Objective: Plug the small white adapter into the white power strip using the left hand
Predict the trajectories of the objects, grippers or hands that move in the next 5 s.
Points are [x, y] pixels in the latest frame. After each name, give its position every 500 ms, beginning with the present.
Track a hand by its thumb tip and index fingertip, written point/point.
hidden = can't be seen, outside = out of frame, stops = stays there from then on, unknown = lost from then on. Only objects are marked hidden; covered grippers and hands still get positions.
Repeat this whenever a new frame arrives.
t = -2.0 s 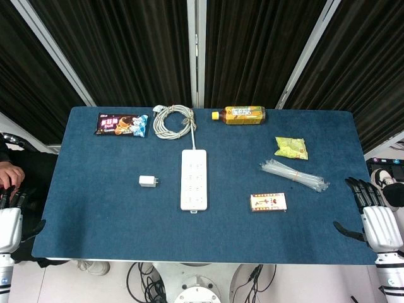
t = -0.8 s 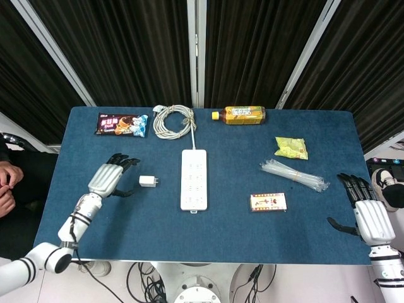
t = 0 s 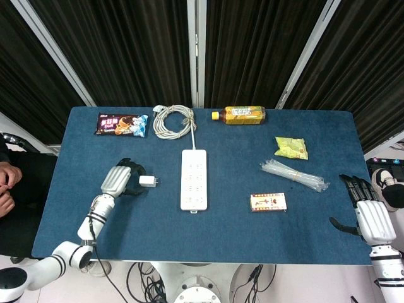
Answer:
small white adapter: [148, 181] [151, 181] [138, 175] [132, 182] [133, 183] [135, 184] [135, 184] [133, 184] [133, 185] [138, 181] [164, 168]
left robot hand: [145, 189]/[144, 174] [148, 187]/[146, 174] [133, 181]/[134, 167] [126, 187]/[133, 174] [126, 188]/[134, 175] [128, 189]/[138, 175] [131, 194]/[143, 172] [129, 193]/[131, 177] [131, 193]/[132, 178] [137, 188]/[137, 173] [161, 176]/[167, 160]

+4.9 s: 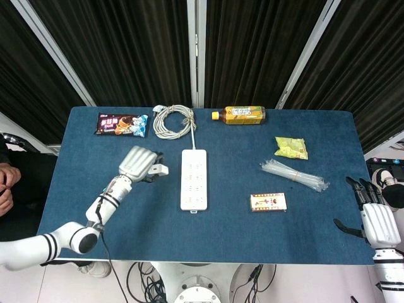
small white adapter: [158, 170] [189, 160] [192, 161] [194, 162] stops
left robot hand: [154, 178]/[160, 162] [187, 167]/[194, 153] [190, 168]/[197, 154] [192, 169]/[198, 155] [193, 169]/[198, 155] [193, 169]/[199, 155] [193, 170]/[199, 155] [193, 170]/[199, 156] [193, 170]/[200, 157] [192, 172]/[200, 158] [190, 173]/[204, 152]
right robot hand: [334, 220]/[347, 177] [337, 220]/[350, 177] [338, 220]/[351, 177] [339, 220]/[352, 177] [339, 219]/[352, 177] [340, 219]/[354, 177] [341, 220]/[354, 178] [342, 220]/[356, 178] stops

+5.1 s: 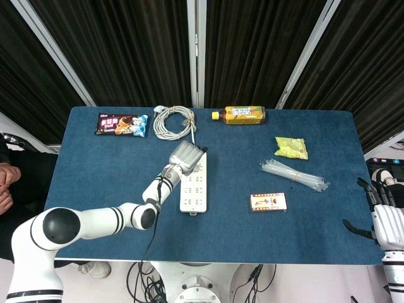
left robot hand: [190, 173]/[206, 150] [194, 170]/[206, 150] [206, 160]/[209, 157] [205, 158]/[210, 155] [208, 165]/[213, 161] [209, 167]/[213, 164] [207, 169]/[211, 165] [208, 169]/[213, 166] [209, 170]/[214, 167] [205, 164]/[210, 160] [171, 153]/[175, 124]

